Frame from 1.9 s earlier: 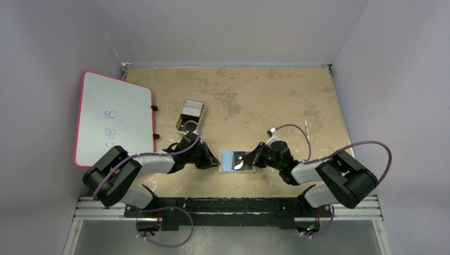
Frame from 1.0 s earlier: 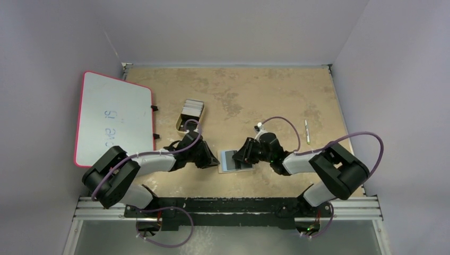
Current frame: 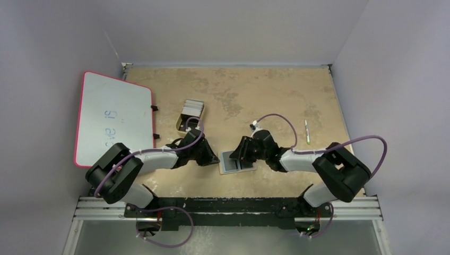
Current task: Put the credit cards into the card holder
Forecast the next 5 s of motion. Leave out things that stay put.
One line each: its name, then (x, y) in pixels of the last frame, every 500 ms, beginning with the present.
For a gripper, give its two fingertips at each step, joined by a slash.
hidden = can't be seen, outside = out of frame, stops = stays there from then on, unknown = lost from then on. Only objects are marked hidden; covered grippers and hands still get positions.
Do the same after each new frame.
robot's left gripper: (218, 160)/(219, 160) (216, 157)/(219, 155) (217, 158)/(219, 157) (215, 155)/(218, 153) (222, 154)/(227, 152) (221, 157)/(226, 155) (221, 158)/(226, 156) (225, 159)/(230, 156) (229, 158)/(234, 155) (222, 160)/(228, 157) (224, 159)/(230, 156)

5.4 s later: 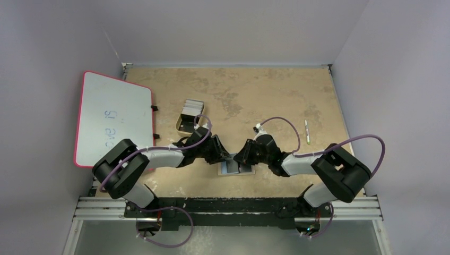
open card holder with blue sleeves: (236, 164) (237, 165) (237, 166) (237, 165) (236, 165) (232, 161) (225, 155) (226, 155) (226, 155) (224, 156) (222, 159)
black credit card: (233, 164) (232, 165) (230, 165) (229, 165) (229, 164) (228, 159) (224, 154) (227, 154) (233, 154) (233, 154) hidden
robot's left gripper: (226, 159)/(231, 156) (224, 154)/(230, 152) (223, 157)/(229, 154) (220, 159)/(226, 156) (223, 159)/(228, 156) (222, 149)/(223, 149) (218, 148)/(221, 147) (222, 146)/(227, 145) stops

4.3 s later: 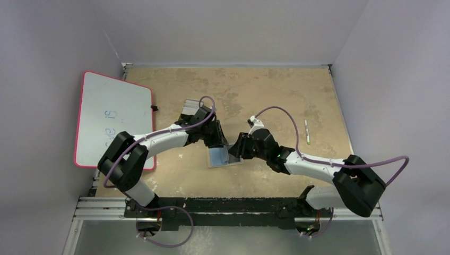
robot's left gripper: (224, 145)/(228, 144) (223, 145)/(228, 144) (217, 146)/(222, 144) (212, 148)/(216, 146) (220, 150)/(223, 149) (220, 140)/(226, 138) (188, 115)/(197, 107) (190, 116)/(196, 106) (191, 116)/(196, 107) (193, 114)/(195, 110) (193, 111)/(194, 109)
robot's right gripper: (229, 151)/(235, 151) (227, 152)/(233, 152) (233, 155)/(238, 155) (231, 153)/(238, 153) (235, 149)/(240, 149) (239, 153)/(241, 153) (239, 147)/(242, 147) stops

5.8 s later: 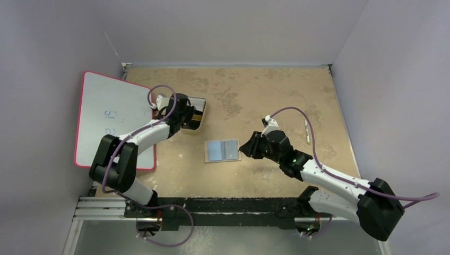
black credit card: (195, 113) (222, 104) stops
gold credit card: (194, 117) (193, 117) (193, 117) (193, 117) (193, 117) (193, 117) (194, 116) (195, 115) (196, 110) (205, 118) (222, 145)
robot's left gripper: (194, 110)/(194, 108) (199, 114)/(199, 113) (197, 116)/(201, 114) (182, 114)/(192, 104) (187, 111)/(192, 101) (191, 113)/(195, 105) (192, 113)/(195, 107) (193, 110)/(195, 107) (193, 107)/(193, 106) (204, 118)/(205, 117) (219, 143)/(220, 143)
robot's right gripper: (240, 148)/(244, 148) (239, 149)/(243, 149) (238, 127)/(244, 127) (234, 117)/(242, 118) (236, 120)/(244, 121) (237, 120)/(245, 120) (238, 119)/(246, 120) (238, 120)/(246, 121) (238, 121)/(246, 122) (236, 131)/(243, 131) (235, 140)/(240, 140)

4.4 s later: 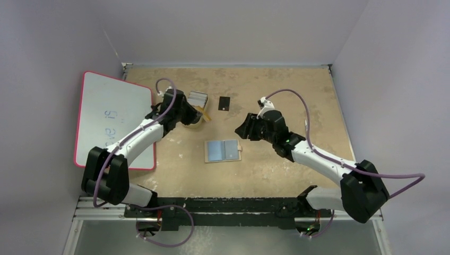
gold credit card: (203, 113) (221, 142) (223, 151) (221, 153) (220, 153) (221, 152) (222, 150) (222, 148) (225, 150) stops
robot's left gripper: (201, 115)/(202, 114) (220, 142)/(220, 141) (219, 150)/(219, 150) (216, 152)/(216, 152) (215, 152)/(215, 151) (215, 151)/(216, 151) (217, 148)/(218, 148) (217, 147)/(218, 147) (219, 148)/(221, 148) (218, 144)/(223, 142) (220, 143)/(226, 141)
robot's right gripper: (236, 130)/(243, 130) (235, 138)/(241, 139) (237, 145)/(240, 145) stops

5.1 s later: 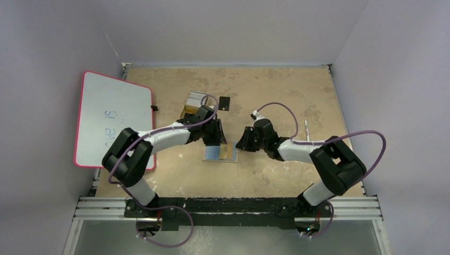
robot's left gripper: (220, 144)/(226, 142) (218, 146)/(225, 145) (225, 149)/(232, 147) (224, 145)/(232, 143) (189, 115)/(200, 107) (189, 105)/(195, 96) (193, 110)/(198, 101) (193, 108)/(196, 102) stops

